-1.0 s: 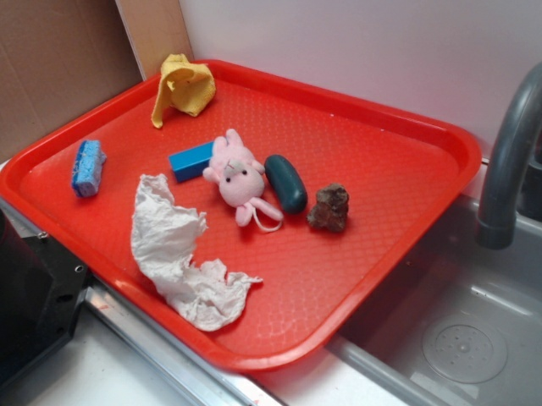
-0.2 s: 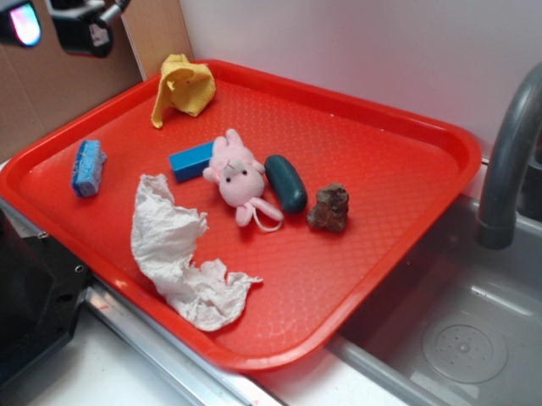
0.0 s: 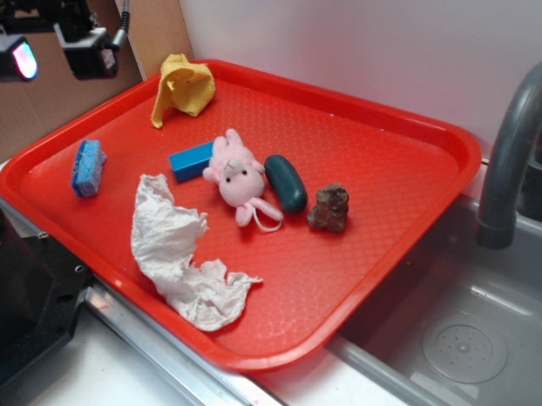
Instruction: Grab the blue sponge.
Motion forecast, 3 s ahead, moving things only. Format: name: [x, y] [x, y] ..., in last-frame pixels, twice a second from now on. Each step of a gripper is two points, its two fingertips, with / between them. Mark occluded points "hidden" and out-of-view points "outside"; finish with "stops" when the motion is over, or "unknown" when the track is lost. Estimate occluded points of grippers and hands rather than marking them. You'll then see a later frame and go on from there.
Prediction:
blue sponge: [88, 168] [88, 168] [88, 168] [94, 152] [46, 91] [95, 15] [148, 3]
robot's right gripper: [37, 77]/[103, 74] [30, 131]/[98, 110] [69, 162]/[129, 147] [94, 179]/[135, 172] [62, 106]/[92, 105] outside [174, 4]/[199, 14]

